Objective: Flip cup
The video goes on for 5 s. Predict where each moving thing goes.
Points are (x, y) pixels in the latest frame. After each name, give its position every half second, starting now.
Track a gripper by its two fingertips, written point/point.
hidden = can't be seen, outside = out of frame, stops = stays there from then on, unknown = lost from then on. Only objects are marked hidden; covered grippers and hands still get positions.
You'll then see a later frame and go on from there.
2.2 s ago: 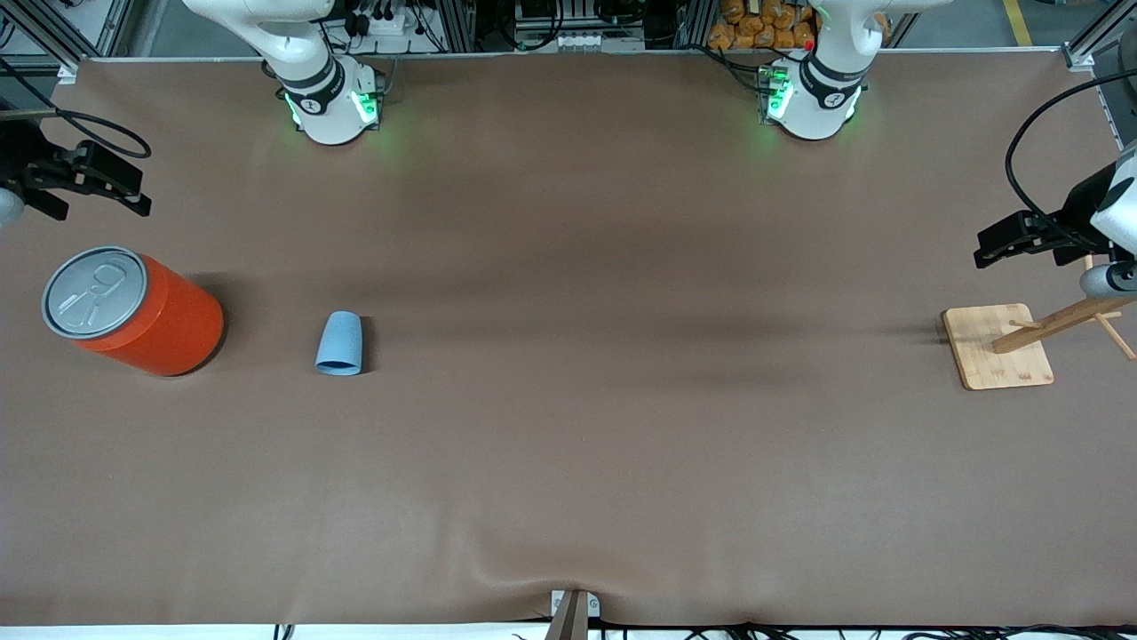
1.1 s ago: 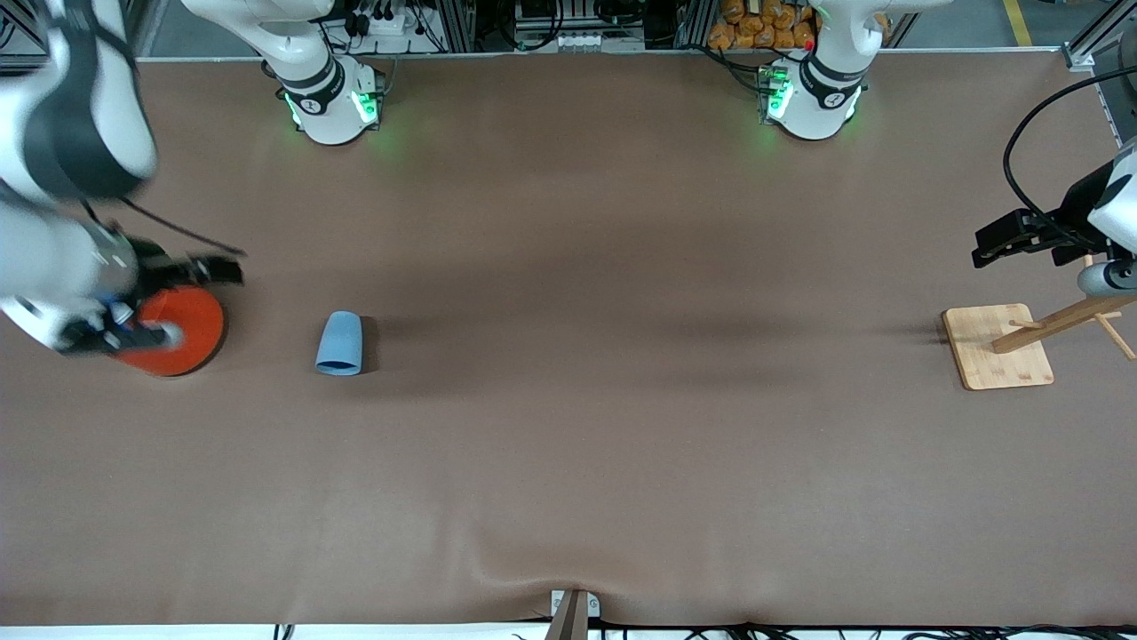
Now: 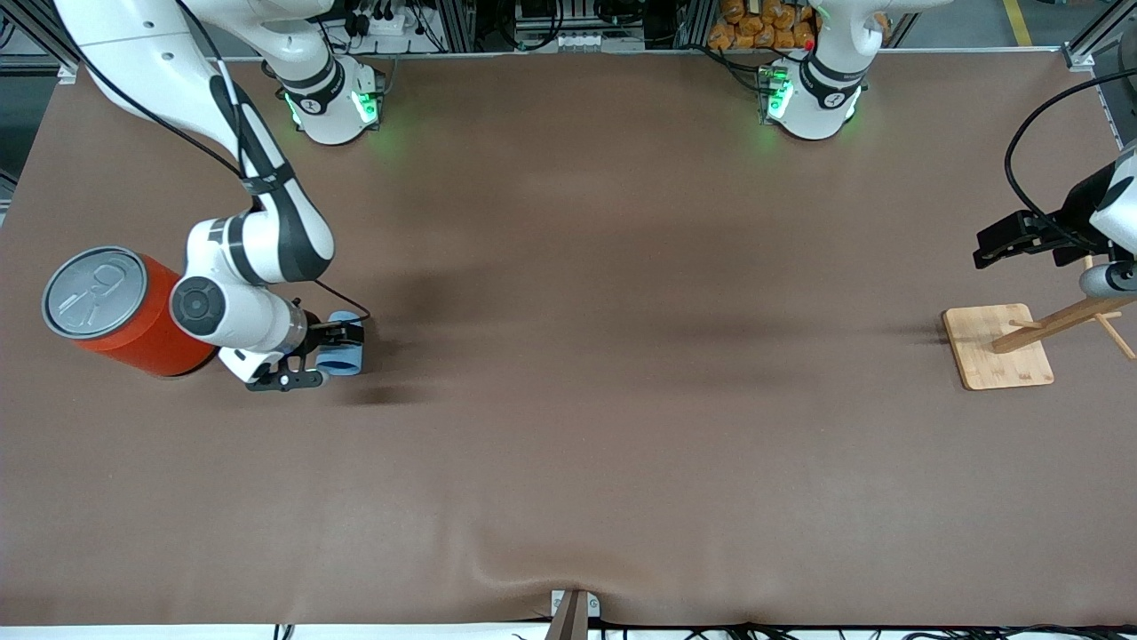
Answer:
blue cup: (341, 343) (360, 348) (395, 357) (525, 355) (600, 334) (617, 320) stops
robot's left gripper: (980, 262)/(1053, 259) (980, 263)/(1053, 259) (980, 263)/(1053, 260) (981, 263)/(1053, 260) (980, 263)/(1053, 260) (981, 263)/(1053, 260) (981, 263)/(1054, 260) (975, 278)/(1044, 273) (895, 285)/(950, 285) (780, 285)/(819, 285) (695, 307)/(728, 307)
robot's right gripper: (308, 345)/(354, 341) (326, 345)/(362, 342) (370, 357)/(408, 345) (511, 366)/(542, 335) (600, 352)/(609, 316) (615, 340)/(618, 307) (617, 334)/(619, 302) (616, 338)/(619, 299) (615, 334)/(619, 294) (605, 308)/(612, 265) (448, 381)/(485, 334)

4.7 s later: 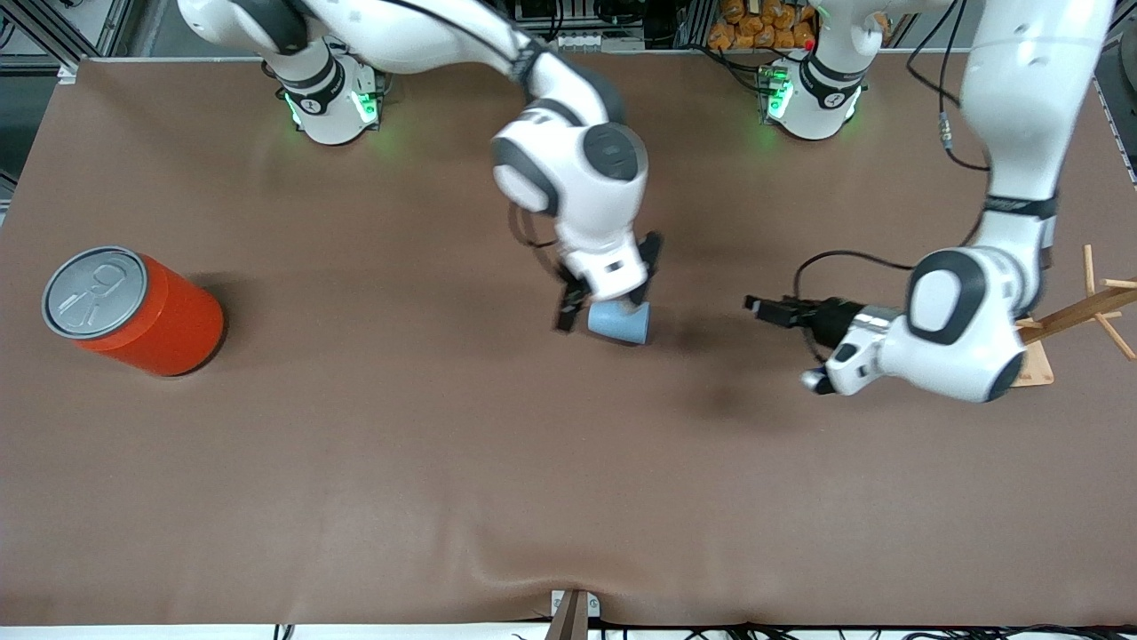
blue cup: (618, 322) (619, 319) (619, 317) (620, 315) (621, 312) (632, 313) (679, 337) hidden hidden hidden (773, 389)
robot's left gripper: (744, 301)/(778, 300) (671, 313)/(704, 312) (627, 314)/(662, 313) (610, 311)/(644, 307) (603, 311)/(632, 306) (612, 312)/(616, 311) (654, 340)/(656, 340) (755, 393)/(757, 392) (763, 404)/(765, 403) (747, 400)/(763, 394) (770, 408)/(818, 387)
robot's right gripper: (563, 329)/(580, 283) (357, 412)/(408, 367) (160, 398)/(233, 363) (77, 328)/(156, 313) (90, 244)/(157, 254) (71, 205)/(139, 215) (61, 193)/(129, 202) (59, 189)/(127, 196) (61, 188)/(130, 196) (64, 188)/(134, 195) (68, 188)/(146, 191)

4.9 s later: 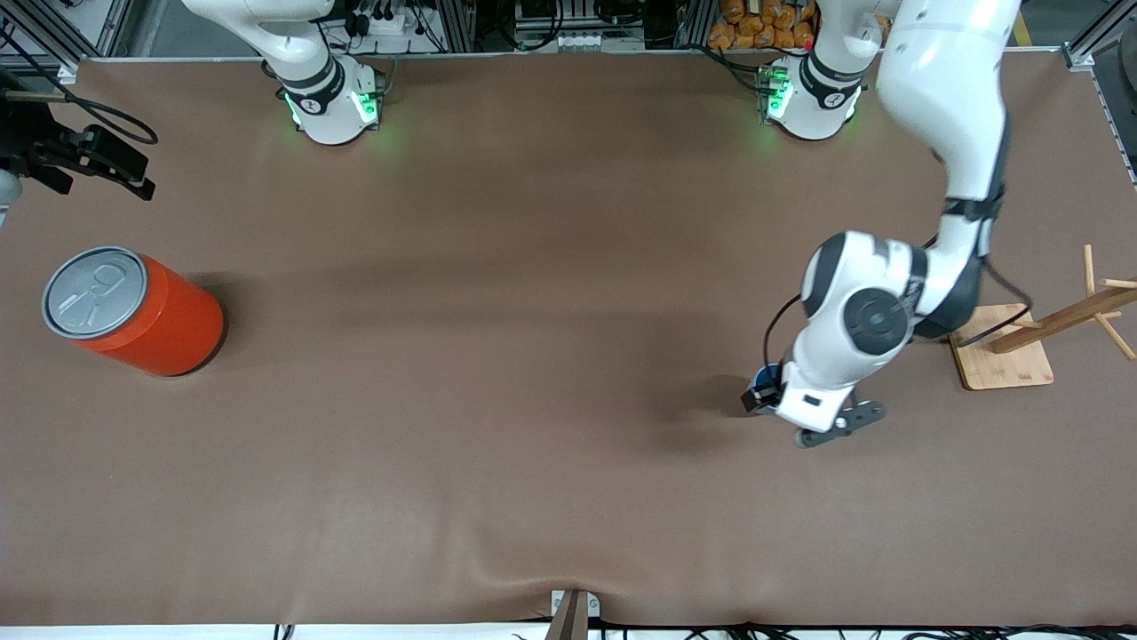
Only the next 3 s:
robot's left gripper: (755, 405)/(797, 388) (847, 374)/(905, 360) (891, 301)/(957, 298) (913, 256)/(983, 262) (926, 219)/(999, 232) (947, 211)/(1025, 223) (953, 214)/(1031, 223)
robot's right gripper: (72, 187)/(148, 192) (46, 193)/(126, 188) stops

